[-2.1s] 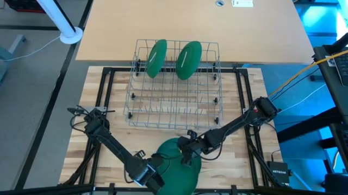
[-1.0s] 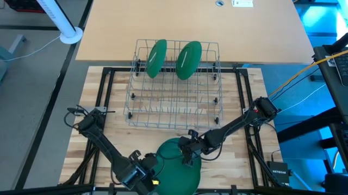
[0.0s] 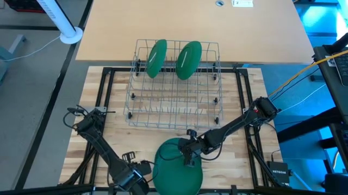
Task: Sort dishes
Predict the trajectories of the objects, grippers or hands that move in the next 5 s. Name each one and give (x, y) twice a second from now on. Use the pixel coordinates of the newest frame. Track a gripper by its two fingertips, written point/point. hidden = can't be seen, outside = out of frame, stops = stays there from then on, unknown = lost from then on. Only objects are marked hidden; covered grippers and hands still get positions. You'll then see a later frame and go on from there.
green plate: (178, 175) (178, 175) (178, 175) (178, 175) (178, 175) (178, 176) (177, 177) (176, 178) (178, 179) (183, 177) (192, 164)
robot's left gripper: (135, 170)/(136, 173) (132, 169)/(133, 175) (141, 170)/(146, 176) (150, 171)/(156, 175) (155, 168)/(160, 171) (156, 170)/(157, 170) (155, 168)/(155, 168) (156, 168)/(156, 168) (156, 169)/(156, 169) (164, 163)/(164, 163) (171, 152)/(171, 152)
robot's right gripper: (182, 150)/(182, 150) (182, 150)/(182, 150) (180, 150)/(180, 150) (180, 150)/(180, 150) (180, 150)/(180, 150) (180, 150)/(180, 150) (179, 150)/(179, 150) (179, 153)/(179, 148) (181, 152)/(180, 146) (189, 142)/(188, 136) (207, 122)/(207, 115)

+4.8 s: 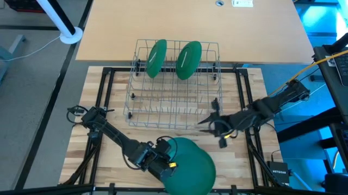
green plate: (189, 173) (197, 150) (199, 112) (197, 89) (190, 78) (187, 78) (186, 81) (183, 77) (182, 74) (185, 79) (185, 84)
robot's left gripper: (169, 157)/(169, 157) (173, 136)/(173, 136) (176, 102)/(176, 102) (172, 83)/(172, 83) (170, 71)/(170, 71) (171, 72)/(171, 72) (172, 76)/(172, 76) (170, 72)/(170, 72) (169, 68)/(169, 68) (170, 73)/(170, 73) (170, 89)/(170, 89)
robot's right gripper: (199, 130)/(199, 124) (218, 110)/(217, 103) (232, 104)/(231, 97) (234, 97)/(234, 90) (223, 86)/(225, 80) (221, 69)/(223, 67) (201, 83)/(203, 81) (201, 75)/(203, 74) (205, 63)/(207, 64) (206, 75)/(209, 73) (205, 98)/(206, 95)

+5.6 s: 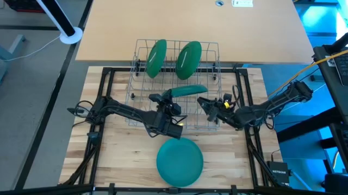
green plate: (185, 91) (185, 92) (185, 92) (185, 92) (186, 92) (187, 91) (187, 90) (188, 88) (190, 84) (196, 74) (204, 83)
robot's left gripper: (171, 90)/(171, 90) (171, 90)/(171, 90) (171, 90)/(171, 90) (171, 92)/(171, 92) (173, 94)/(173, 94) (175, 95)/(175, 95) (175, 95)/(175, 95) (175, 95)/(175, 95) (174, 95)/(176, 98) (166, 103)/(171, 108) (162, 106)/(168, 112)
robot's right gripper: (197, 99)/(199, 97) (194, 98)/(195, 97) (192, 98)/(194, 98) (194, 93)/(196, 93) (195, 90)/(197, 90) (196, 87)/(198, 88) (194, 85)/(195, 86) (193, 86)/(194, 87) (190, 88)/(190, 88) (192, 91)/(192, 90) (204, 102)/(204, 102)

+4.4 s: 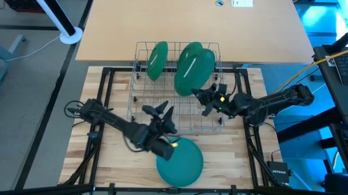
green plate: (195, 73) (201, 81) (214, 90) (216, 96) (215, 96) (214, 97) (210, 101) stops
robot's left gripper: (168, 101)/(173, 106) (162, 106)/(168, 112) (163, 105)/(168, 110) stops
robot's right gripper: (191, 89)/(192, 89) (201, 101)/(201, 101) (211, 111)/(212, 111) (212, 115)/(212, 115) (211, 116)/(211, 116) (212, 117)/(212, 116) (211, 120)/(211, 119) (210, 122)/(211, 120) (207, 122)/(209, 118) (211, 118)/(212, 114) (212, 117)/(214, 114)

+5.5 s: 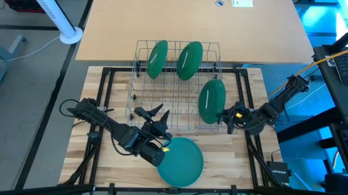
robot's left gripper: (163, 104)/(169, 109) (162, 108)/(168, 114) (162, 109)/(168, 115) (162, 109)/(168, 115) (162, 109)/(168, 115) (163, 111)/(168, 117) (159, 144)/(163, 150) (158, 149)/(164, 153) (159, 147)/(165, 150) stops
robot's right gripper: (216, 115)/(218, 111) (219, 115)/(221, 112) (218, 115)/(219, 111) (219, 114)/(220, 110) (224, 107)/(225, 103) (228, 103)/(229, 100) (230, 109)/(230, 104) (232, 118)/(230, 113) (232, 119)/(231, 114) (234, 123)/(232, 118) (234, 124)/(232, 119)

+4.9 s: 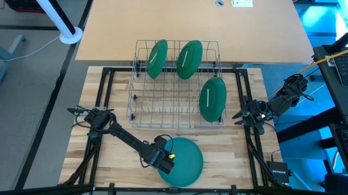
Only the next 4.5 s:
robot's left gripper: (158, 148)/(163, 151) (162, 144)/(164, 145) (163, 140)/(166, 142) (163, 144)/(165, 147) (162, 144)/(167, 149) (161, 145)/(166, 149) (163, 143)/(168, 147) (163, 145)/(167, 148) (165, 147)/(165, 147) (165, 145)/(165, 145)

